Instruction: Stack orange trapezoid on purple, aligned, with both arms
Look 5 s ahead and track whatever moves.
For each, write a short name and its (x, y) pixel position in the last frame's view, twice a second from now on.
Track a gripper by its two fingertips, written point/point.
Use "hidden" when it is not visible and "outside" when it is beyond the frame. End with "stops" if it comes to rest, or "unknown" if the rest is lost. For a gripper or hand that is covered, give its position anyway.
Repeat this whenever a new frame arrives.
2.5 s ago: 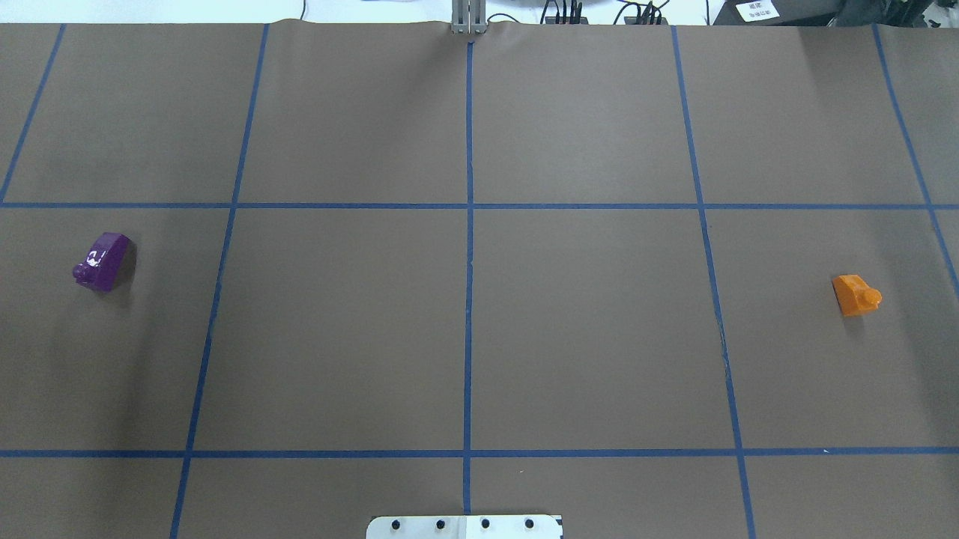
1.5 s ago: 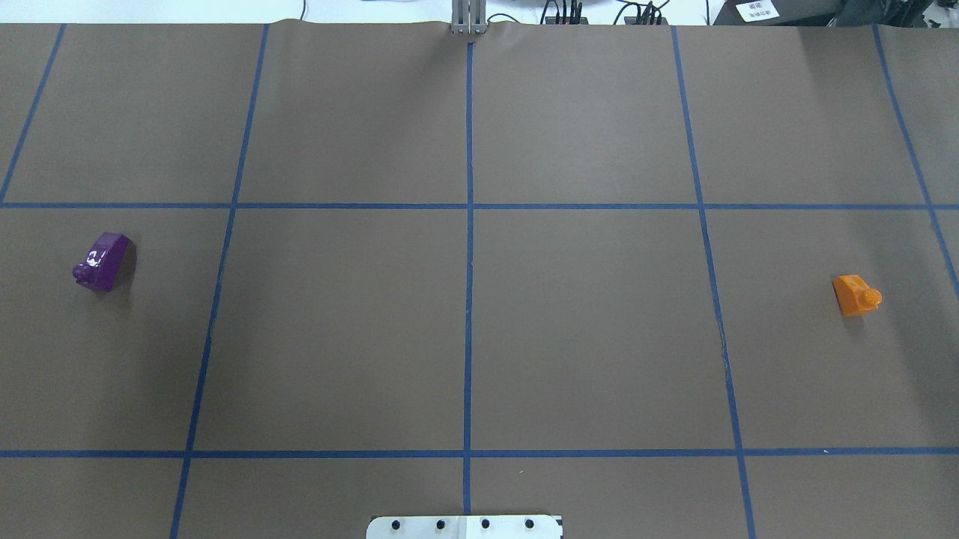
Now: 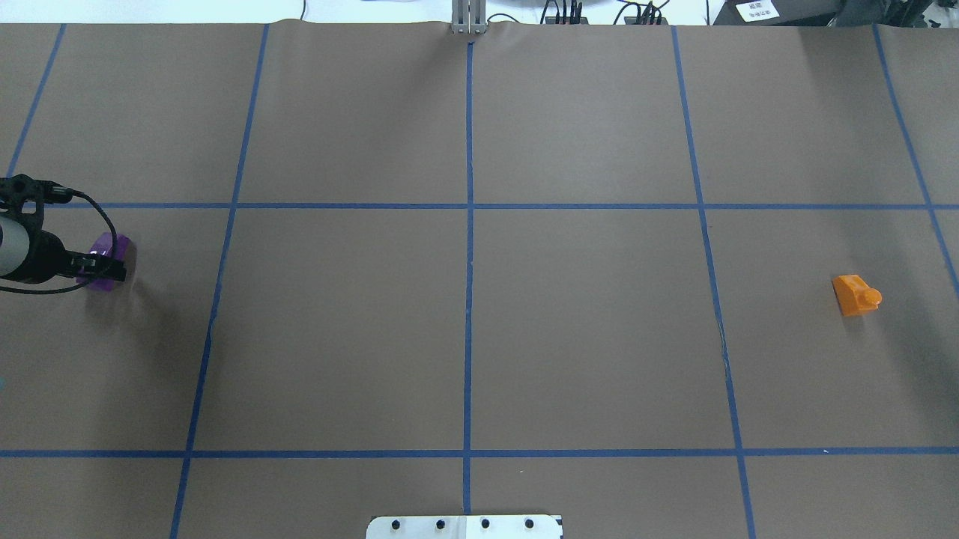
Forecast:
purple trapezoid block: (108, 260) (121, 241) (139, 220) (209, 186) (375, 192) (444, 201) (454, 212) (464, 223) stops
robot's left gripper: (69, 270)/(121, 274) (95, 280)/(114, 281) (132, 234)/(151, 234) (280, 196)/(300, 199) (415, 205)/(434, 211) (450, 226)/(467, 233) (453, 232)/(470, 241) (437, 204)/(482, 229) (428, 155)/(479, 174) (400, 129)/(457, 147) (392, 128)/(451, 146)
robot's right gripper: outside outside outside outside outside outside outside outside (940, 202)/outside (872, 261)/(922, 255) (838, 293)/(887, 284)

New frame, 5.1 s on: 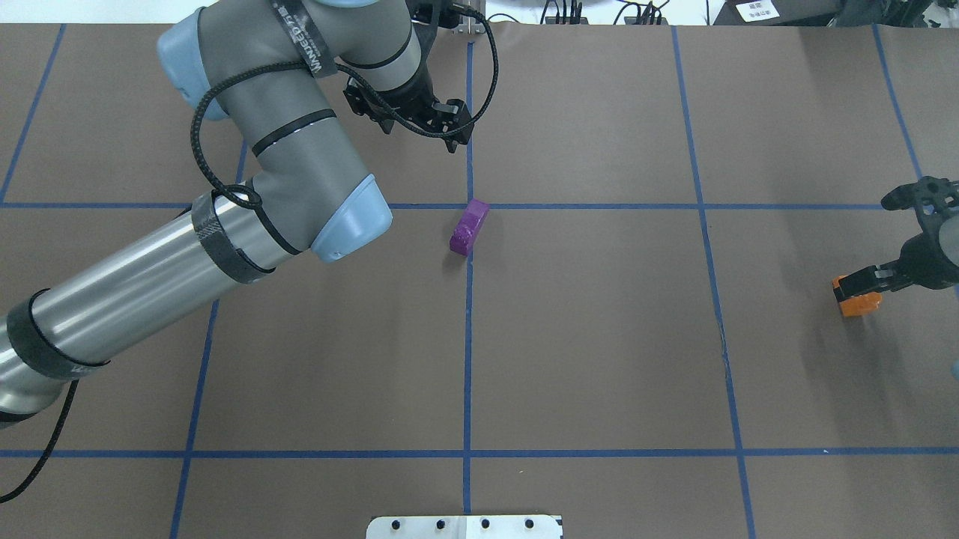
orange trapezoid block: (857, 295) (857, 295) (855, 293) (829, 272) (754, 238) (618, 188) (498, 189) (456, 211) (462, 219) stops
robot's left gripper: (392, 128)/(450, 146) (381, 136)/(439, 153) (376, 142)/(433, 160) (375, 142)/(433, 160) (322, 121)/(378, 141) (177, 98)/(230, 125) (67, 117)/(118, 146) (36, 127)/(88, 156) stops
robot's right gripper: (836, 296)/(885, 287) (834, 306)/(876, 298) (833, 304)/(867, 298) (832, 296)/(851, 295) (745, 230)/(764, 234) (574, 184)/(597, 188) (468, 192)/(491, 197) (448, 214)/(467, 223) (456, 219)/(473, 230) stops

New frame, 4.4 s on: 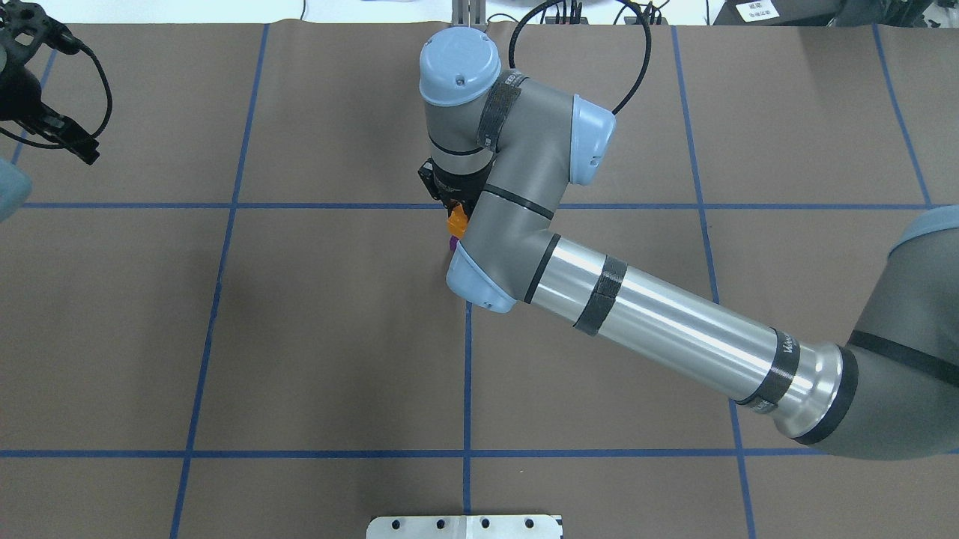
robot's right gripper: (454, 219)/(471, 229) (453, 219)/(471, 229) (451, 220)/(468, 230) (450, 221)/(467, 231) (451, 220)/(468, 230) (450, 220)/(468, 229) (448, 223)/(466, 231) (451, 226)/(469, 234) (446, 226)/(464, 235) (425, 205)/(474, 229) (491, 140)/(547, 164)

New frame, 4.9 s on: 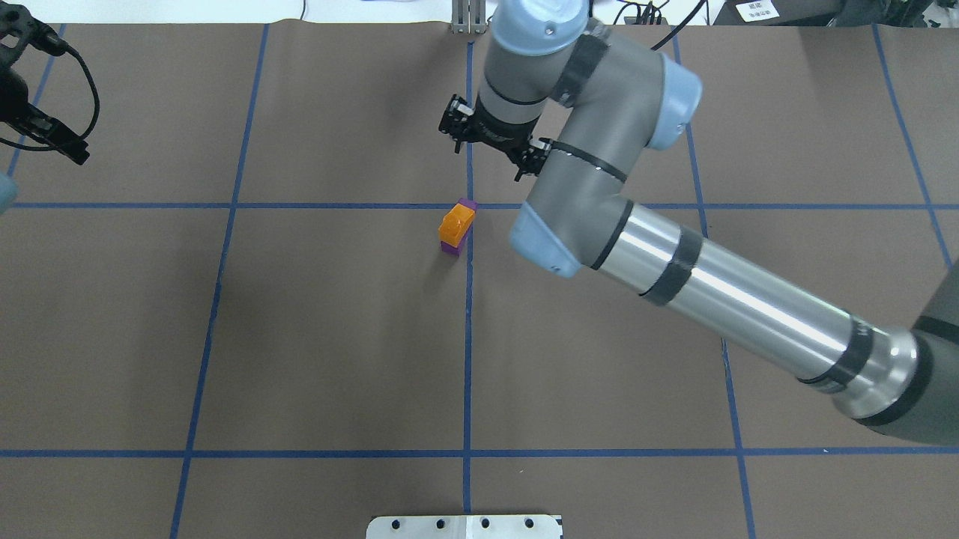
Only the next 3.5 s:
robot's left gripper: (25, 130)/(78, 158) outside/(5, 176) outside outside outside stops
robot's right gripper: (466, 150)/(521, 175) (681, 115)/(740, 124) (900, 145)/(954, 142) outside outside outside outside outside

